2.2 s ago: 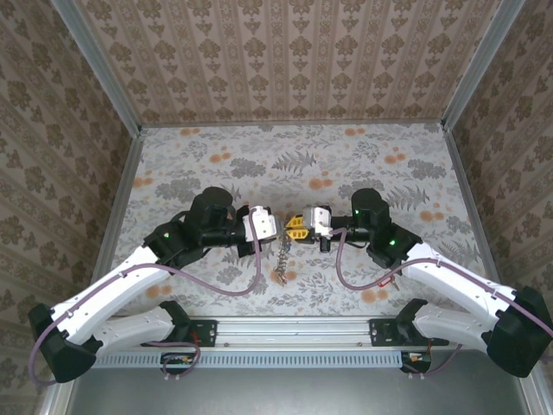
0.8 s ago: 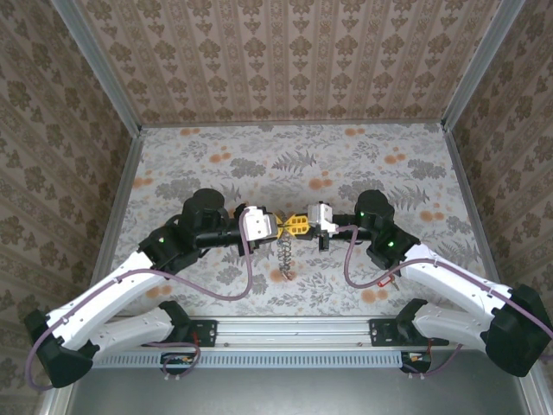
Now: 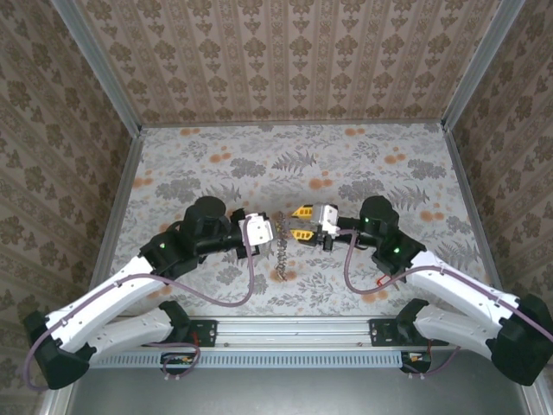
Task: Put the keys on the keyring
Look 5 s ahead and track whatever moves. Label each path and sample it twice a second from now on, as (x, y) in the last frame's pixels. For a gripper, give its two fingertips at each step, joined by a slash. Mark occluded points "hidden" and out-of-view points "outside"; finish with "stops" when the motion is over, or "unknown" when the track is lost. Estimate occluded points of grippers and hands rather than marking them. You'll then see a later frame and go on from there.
large metal keyring: (281, 244) (270, 241) (281, 253) (287, 252) (293, 253) (295, 253) (295, 250) (295, 251) (297, 253) (300, 254) (298, 258)
key with blue tag: (278, 232) hidden (279, 247) (292, 242) (297, 243) (297, 243) (295, 242) (295, 244) (296, 244) (298, 243) (293, 251)
robot's left gripper: (277, 228)/(277, 228) (268, 234)/(268, 234) (275, 243)/(275, 243) (282, 242)/(282, 242) (290, 241)/(290, 241) (295, 236)/(295, 236) (296, 237)/(296, 238) (297, 238)/(297, 238) (297, 239)/(297, 239) (297, 238)/(297, 238) (293, 240)/(293, 244)
robot's right gripper: (290, 230)/(293, 216) (324, 210)/(335, 207) (336, 236)/(346, 240) (315, 243)/(321, 232) (305, 252)/(305, 238) (298, 244)/(298, 236) (298, 240)/(298, 236) (298, 242)/(299, 235) (299, 242)/(300, 237) (299, 239)/(299, 238) (300, 244)/(300, 243)

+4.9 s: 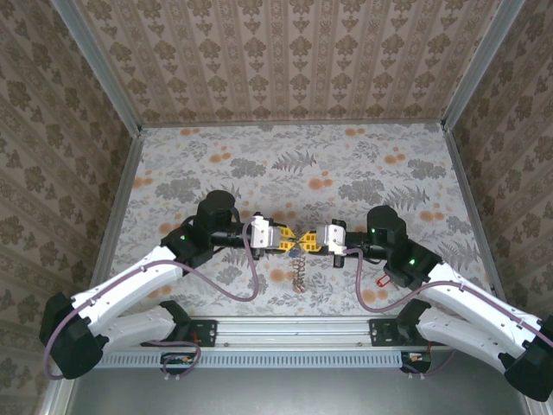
large metal keyring: (298, 258) (296, 258) (297, 256) (294, 254) (291, 248) (292, 247) (297, 244) (298, 243) (295, 247) (294, 252) (293, 247)
key with blue tag: (293, 251) (292, 251) (294, 248) (299, 243) (299, 241) (299, 239) (301, 239) (299, 240) (294, 240) (293, 244) (290, 245)
robot's left gripper: (294, 238)/(294, 243) (292, 240)/(292, 245) (294, 240)/(293, 243) (294, 237)/(294, 237) (294, 231)/(294, 231) (297, 229)/(297, 229) (293, 226)/(295, 237) (280, 224)/(283, 237) (289, 228)/(290, 236) (286, 235)/(286, 247) (288, 233)/(288, 245)
robot's right gripper: (300, 243)/(300, 242) (300, 245)/(300, 244) (299, 245)/(299, 244) (300, 251)/(302, 235) (302, 245)/(304, 229) (300, 236)/(302, 229) (304, 229)/(304, 228) (297, 232)/(297, 231) (295, 236)/(295, 235) (294, 233)/(294, 232) (292, 232)/(292, 231)

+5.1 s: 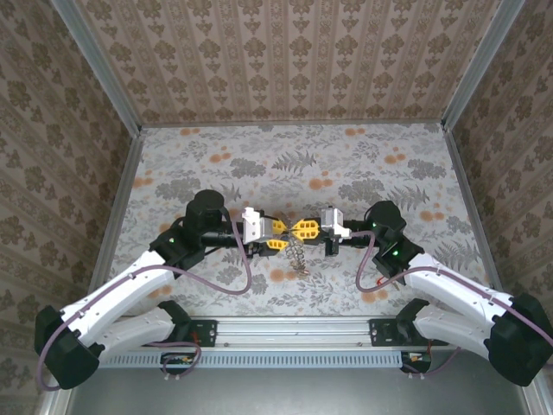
robot's left gripper: (288, 233)/(288, 243) (287, 233)/(287, 241) (285, 230)/(287, 238) stops

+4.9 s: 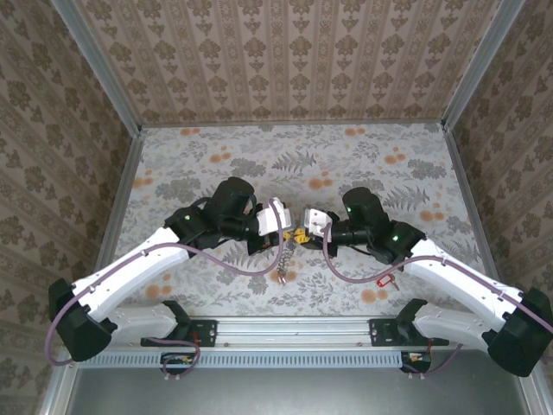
large metal keyring: (287, 251) (295, 252) (293, 256) (287, 254) (295, 255) (293, 256) (294, 256) (309, 223) (366, 169) (394, 149) (400, 147)
key with blue tag: (289, 246) (292, 246) (289, 251) (288, 247) (293, 248) (292, 251) (293, 251) (300, 221) hidden hidden hidden
robot's left gripper: (288, 235)/(288, 235) (290, 238)/(290, 238) (283, 228)/(285, 239) (289, 227)/(290, 238) (293, 237)/(293, 237) (292, 239)/(292, 239) (294, 240)/(294, 240) (294, 218)/(298, 239) (339, 220)/(347, 236) (389, 245)/(385, 260) (395, 269)/(389, 282)
robot's right gripper: (295, 239)/(295, 236) (294, 239)/(294, 238) (294, 238)/(294, 238) (294, 238)/(294, 237) (295, 241)/(295, 238) (296, 246)/(296, 238) (296, 241)/(296, 240) (320, 206)/(320, 205) (375, 157)/(376, 157) (413, 136)/(414, 136) (433, 127)/(434, 127)

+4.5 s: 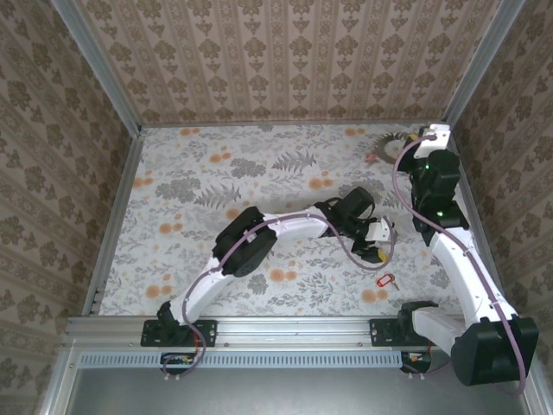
large metal keyring: (394, 149) (400, 147) (406, 145) (412, 145) (415, 145) (400, 150) (357, 178) (306, 226) (290, 248) (294, 266) (289, 269)
key with blue tag: hidden hidden hidden (419, 165) hidden (409, 177) (361, 190) (305, 230) (289, 251) (292, 265) (288, 269)
key with red tag: (388, 281) (388, 281) (388, 281) (388, 281) (388, 282) (379, 277) (330, 255) (278, 238) (265, 235) (277, 244) (284, 250)
robot's left gripper: (390, 246)/(386, 260) (395, 269)/(389, 282) (386, 268)/(382, 276) (386, 271)/(384, 276) (387, 274)/(386, 277) (383, 275)/(383, 275) (328, 252)/(328, 252) (262, 225)/(262, 225) (260, 233)/(260, 233) (278, 239)/(278, 239) (284, 247)/(284, 247)
robot's right gripper: (414, 135)/(415, 136) (433, 127)/(434, 127) (432, 126)/(433, 126) (431, 125)/(431, 126) (431, 125)/(432, 125) (424, 127)/(425, 127) (366, 157)/(367, 157) (305, 204)/(305, 203) (290, 244)/(290, 243) (291, 254)/(291, 253) (291, 258)/(291, 257)

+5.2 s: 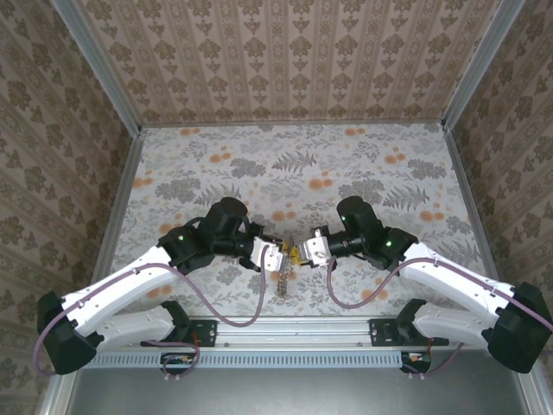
large metal keyring: (285, 265) (291, 260) (292, 261) (293, 262) (293, 256) (293, 246) (292, 235) (293, 237) (292, 239) (290, 241) (288, 242)
key with blue tag: (285, 266) (290, 263) (291, 263) (292, 264) (293, 258) (292, 248) (291, 238) (292, 240) (292, 242) stops
key with red tag: (286, 250) (286, 252) (287, 252) (288, 251) (289, 245) (290, 235) (291, 226) (292, 229) (292, 232) stops
robot's left gripper: (285, 250)/(285, 250) (284, 253)/(284, 254) (285, 253)/(285, 253) (285, 252)/(285, 252) (288, 242)/(288, 245) (287, 224)/(289, 237) (284, 217)/(287, 231) (287, 217)/(290, 228) (286, 222)/(287, 227) stops
robot's right gripper: (291, 257)/(291, 256) (293, 253)/(292, 252) (292, 254)/(292, 253) (294, 248)/(294, 247) (295, 240)/(295, 239) (295, 227)/(295, 226) (295, 221)/(296, 220) (294, 221)/(294, 221) (294, 224)/(294, 223) stops

